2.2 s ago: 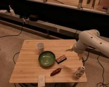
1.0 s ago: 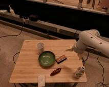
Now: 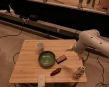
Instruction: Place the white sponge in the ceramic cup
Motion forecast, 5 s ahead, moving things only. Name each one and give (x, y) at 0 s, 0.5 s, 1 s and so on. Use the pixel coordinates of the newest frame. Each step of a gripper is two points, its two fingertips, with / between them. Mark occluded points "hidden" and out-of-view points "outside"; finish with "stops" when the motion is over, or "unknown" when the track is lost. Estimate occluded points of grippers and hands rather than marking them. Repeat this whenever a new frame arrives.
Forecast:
robot's right gripper: (79, 59)/(67, 52) (67, 60)/(55, 53) (60, 65)/(49, 58) (57, 69)/(46, 61) (56, 70)/(45, 63) (55, 71)/(44, 64) (50, 74)/(39, 67) (47, 76)/(36, 70) (47, 79)/(36, 72) (46, 80)/(35, 74) (46, 81)/(35, 75)

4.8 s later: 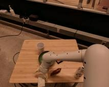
white sponge: (42, 81) (42, 81) (42, 81) (45, 78) (49, 75) (54, 71) (63, 67) (63, 65) (65, 57) (61, 54) (59, 51)
robot's right gripper: (46, 81)/(35, 75) (46, 81)/(35, 75) (45, 80)/(36, 75) (41, 78)/(38, 77) (42, 73)/(41, 73) (58, 68)/(57, 67) (64, 65)/(64, 64) (65, 63)/(65, 62) (67, 55)/(67, 54) (63, 51)/(62, 51) (61, 48)/(61, 48)

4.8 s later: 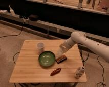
white sponge: (60, 52) (58, 49) (56, 46) (54, 44) (52, 44) (52, 43) (50, 41) (47, 39) (45, 40) (43, 40) (42, 40)
robot's right gripper: (62, 49)/(62, 49) (60, 47)/(59, 47) (59, 44)/(58, 43) (56, 42)/(55, 41) (54, 41)/(54, 41) (54, 41)/(54, 41) (52, 37)/(52, 37) (49, 37)/(49, 36) (47, 37)/(47, 37) (46, 37)/(45, 37) (45, 37)/(44, 37)

